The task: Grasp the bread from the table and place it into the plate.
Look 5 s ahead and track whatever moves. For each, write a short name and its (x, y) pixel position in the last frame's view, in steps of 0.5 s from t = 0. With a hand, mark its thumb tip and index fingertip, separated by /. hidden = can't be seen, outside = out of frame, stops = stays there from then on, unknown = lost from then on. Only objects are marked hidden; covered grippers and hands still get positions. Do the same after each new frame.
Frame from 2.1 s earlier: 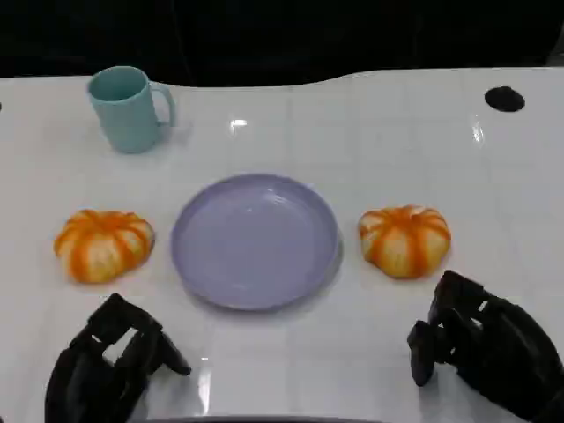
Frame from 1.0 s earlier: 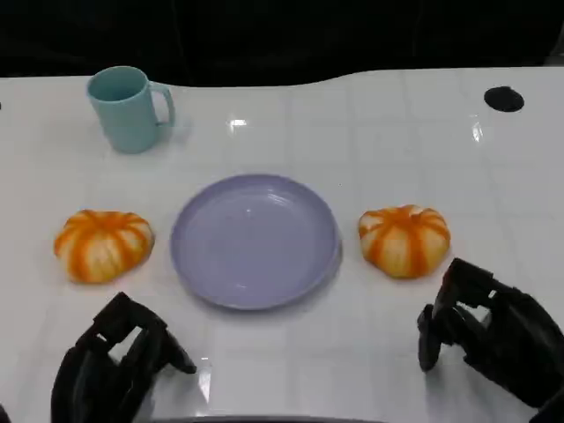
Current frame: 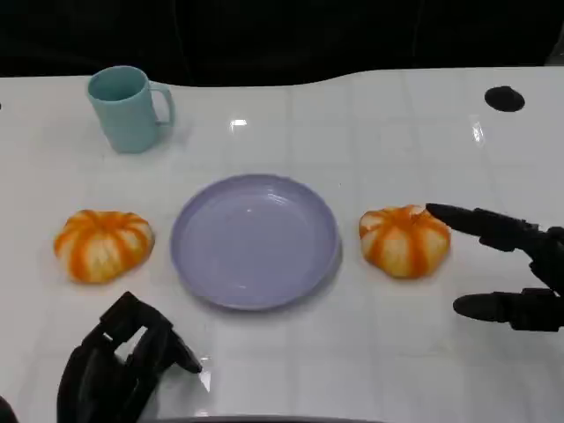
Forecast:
orange striped bread roll: (405, 241) (405, 241) (405, 241) (404, 241) (403, 241) (404, 241) (407, 236) (403, 204) (335, 190) (292, 200) (275, 220)
left robot hand: (199, 370)/(169, 336) (199, 370)/(169, 335) (197, 369)/(167, 334) (194, 370)/(164, 335) (197, 373)/(167, 338) (200, 376)/(169, 341) (202, 378)/(171, 343) stops
right robot hand: (455, 306)/(426, 207) (445, 306)/(407, 203) (433, 303)/(388, 210) (429, 295)/(385, 211) (413, 292)/(375, 213) (399, 287)/(368, 216) (396, 275)/(373, 220) (384, 241)/(378, 190) (319, 232)/(311, 178) (280, 242)/(264, 187) (265, 258)/(241, 204)

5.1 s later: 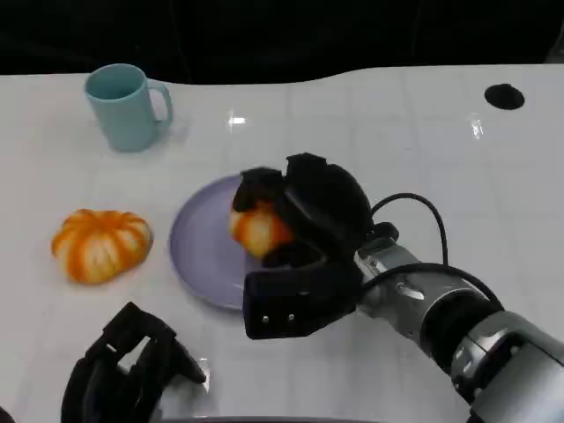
orange striped bread roll: (271, 224) (271, 236) (270, 248) stops
left robot hand: (204, 381)/(173, 345) (205, 376)/(174, 341) (205, 371)/(175, 337) (207, 370)/(176, 335) (209, 370)/(178, 334) (208, 369)/(178, 334) (205, 370)/(175, 335) (200, 372)/(171, 337) (197, 373)/(168, 338) (197, 372)/(167, 337) (197, 368)/(167, 334)
right robot hand: (263, 262)/(236, 208) (250, 257)/(226, 186) (238, 252)/(216, 163) (294, 257)/(262, 187) (354, 292)/(341, 245) (403, 347)/(416, 301) (419, 377)/(436, 319) (417, 381)/(433, 320) stops

